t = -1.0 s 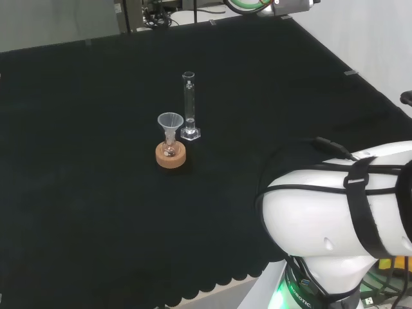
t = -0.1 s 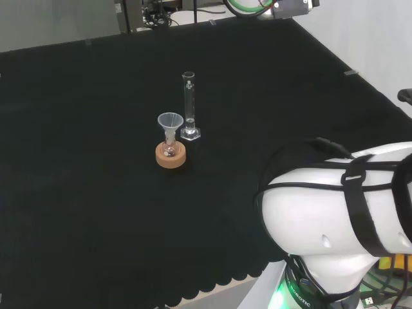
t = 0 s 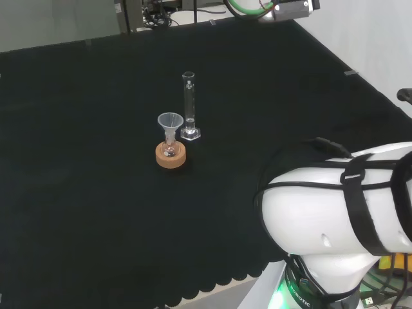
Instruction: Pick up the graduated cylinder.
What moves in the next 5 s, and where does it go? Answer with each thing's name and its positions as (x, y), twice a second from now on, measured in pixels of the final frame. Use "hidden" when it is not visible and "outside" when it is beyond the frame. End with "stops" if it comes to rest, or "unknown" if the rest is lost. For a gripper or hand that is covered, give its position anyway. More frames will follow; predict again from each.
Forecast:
robot's hand: outside outside outside (243, 41) (233, 66) (236, 63) (241, 44) (215, 86) (212, 90) (202, 96) (194, 100)

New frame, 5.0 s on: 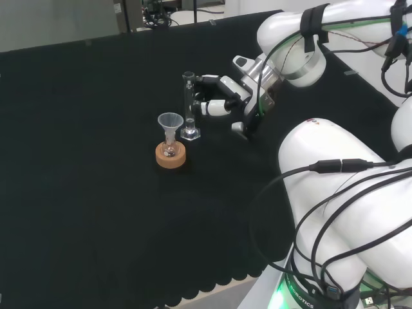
clear glass graduated cylinder: (190, 107) (190, 107) (190, 107) (190, 107) (190, 106) (191, 106) (192, 104) (192, 100) (193, 97) (197, 96) (200, 95)
robot's hand: (194, 100) (186, 101) (184, 102) (183, 101) (183, 102) (184, 103) (185, 107) (187, 102) (189, 100) (191, 101) (194, 98)

